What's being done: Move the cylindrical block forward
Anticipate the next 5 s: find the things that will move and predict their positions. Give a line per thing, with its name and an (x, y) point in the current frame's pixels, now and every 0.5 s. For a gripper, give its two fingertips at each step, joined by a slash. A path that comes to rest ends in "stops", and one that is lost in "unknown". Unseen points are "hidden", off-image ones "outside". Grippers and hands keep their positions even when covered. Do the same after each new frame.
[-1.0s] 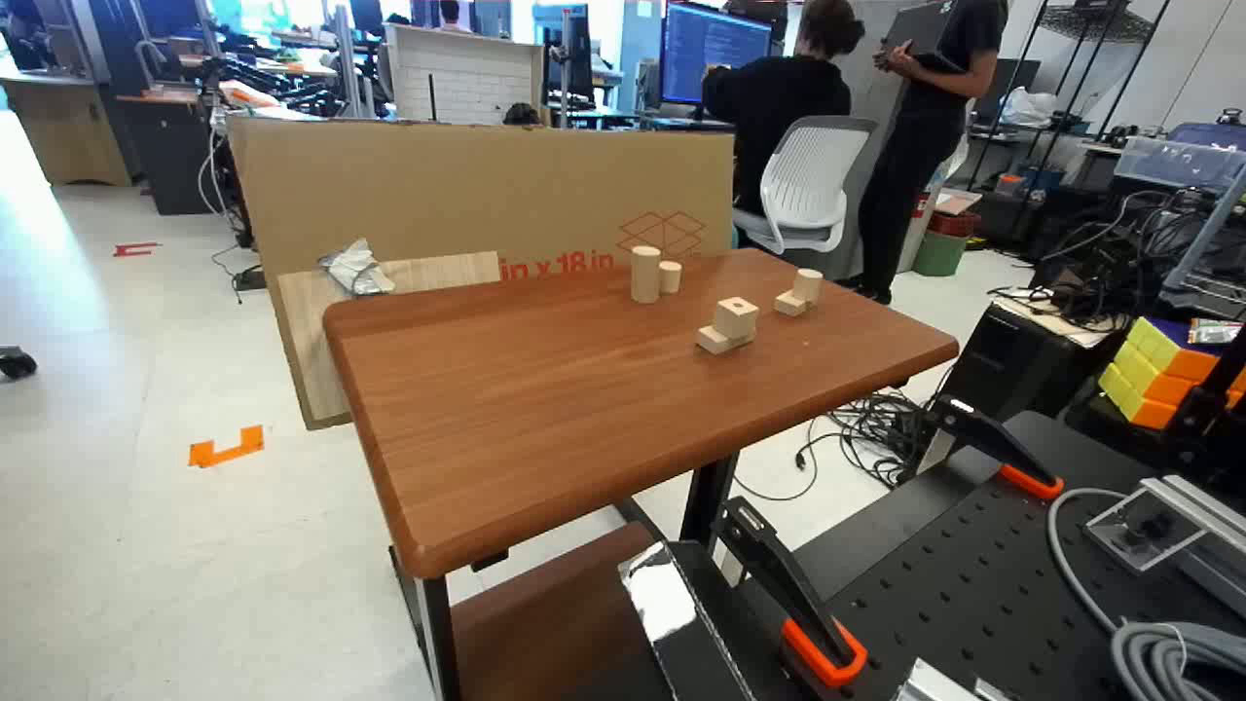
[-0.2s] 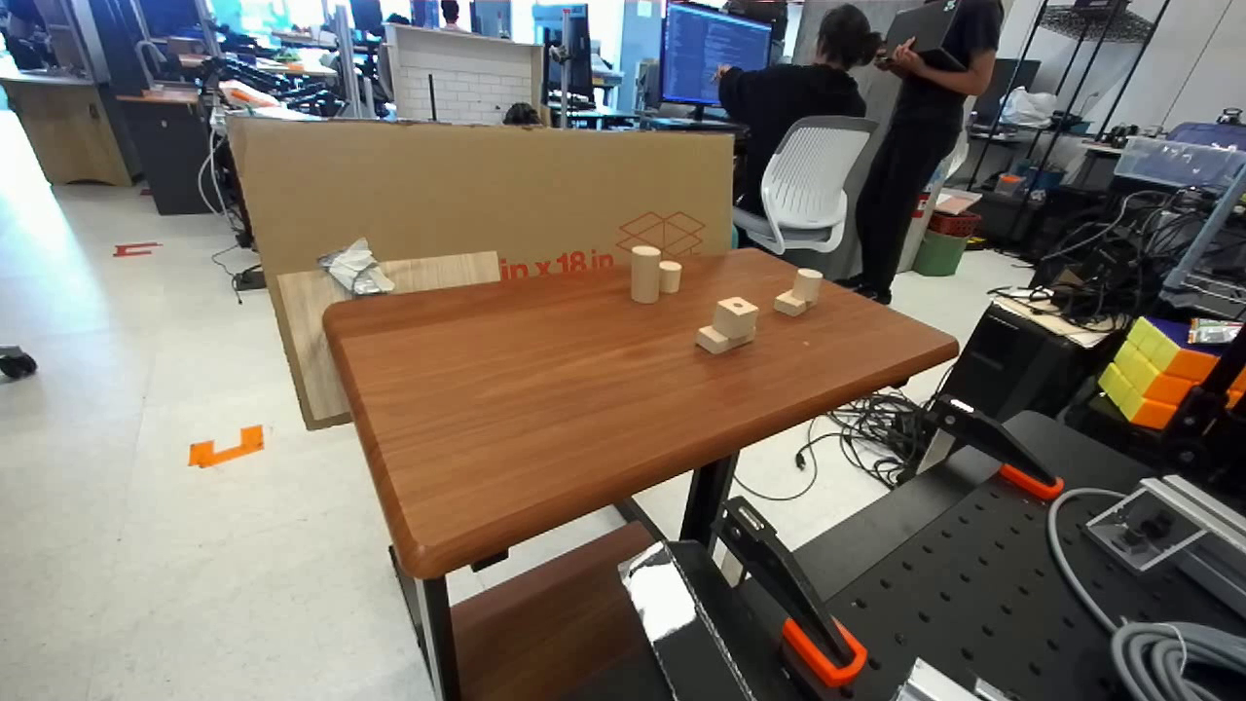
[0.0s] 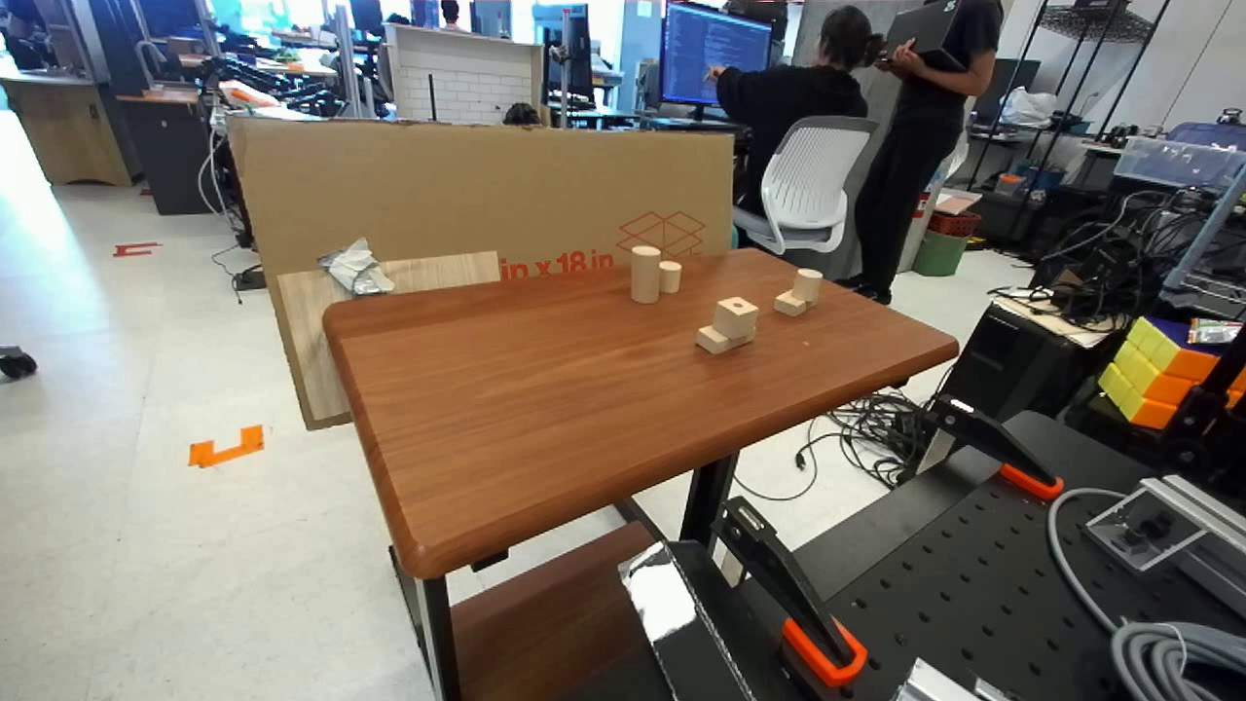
tall wooden cylinder block: (644, 275) (644, 275) (644, 275) (644, 275) (644, 275) (644, 275) (644, 275) (644, 273) (644, 272) (633, 267) (577, 247)
gripper: outside outside (899, 39)/(829, 42) (762, 63)/(692, 67) (722, 128)/(657, 136) (708, 171)/(646, 182) (699, 209)/(639, 223) (692, 239)/(633, 255) (670, 262)/(638, 272) (652, 262)/(630, 269) (579, 219)/(551, 226)

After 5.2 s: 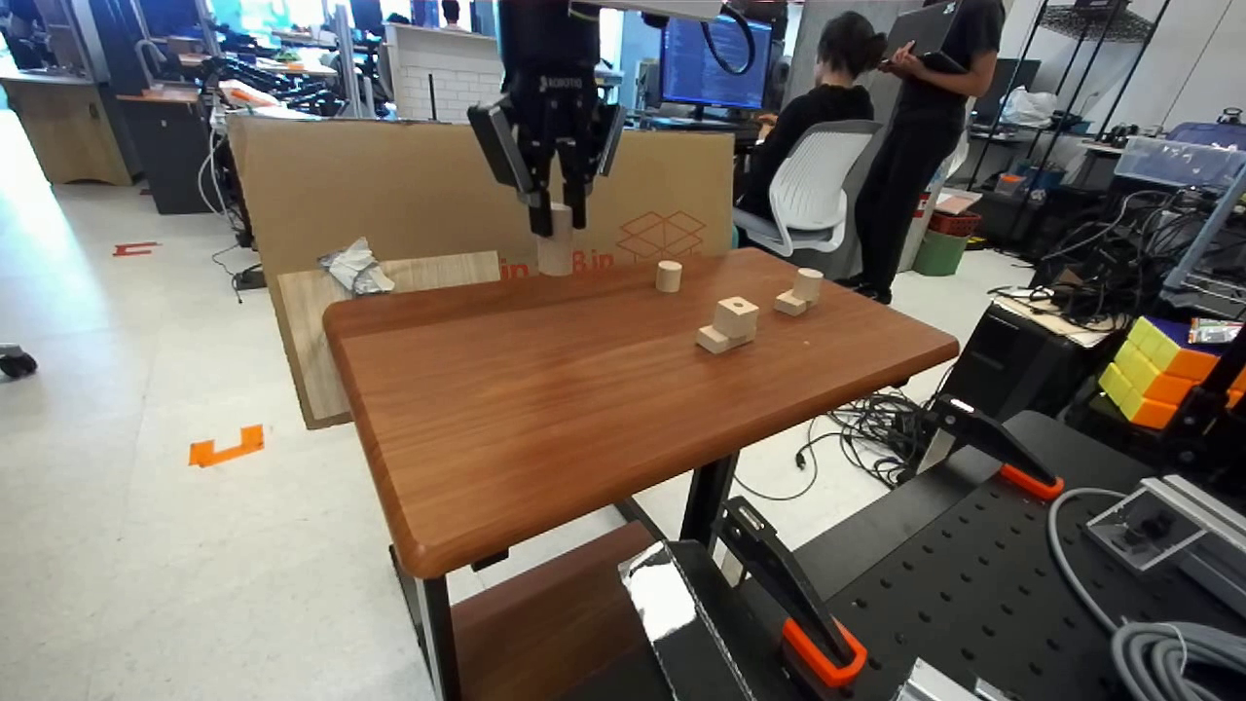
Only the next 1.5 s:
tall wooden cylinder block: (555, 240) (575, 298) (592, 345) (590, 346)
gripper: (574, 228)/(545, 236) (605, 302)/(578, 314) (613, 330)/(584, 345) (623, 310)/(556, 345)

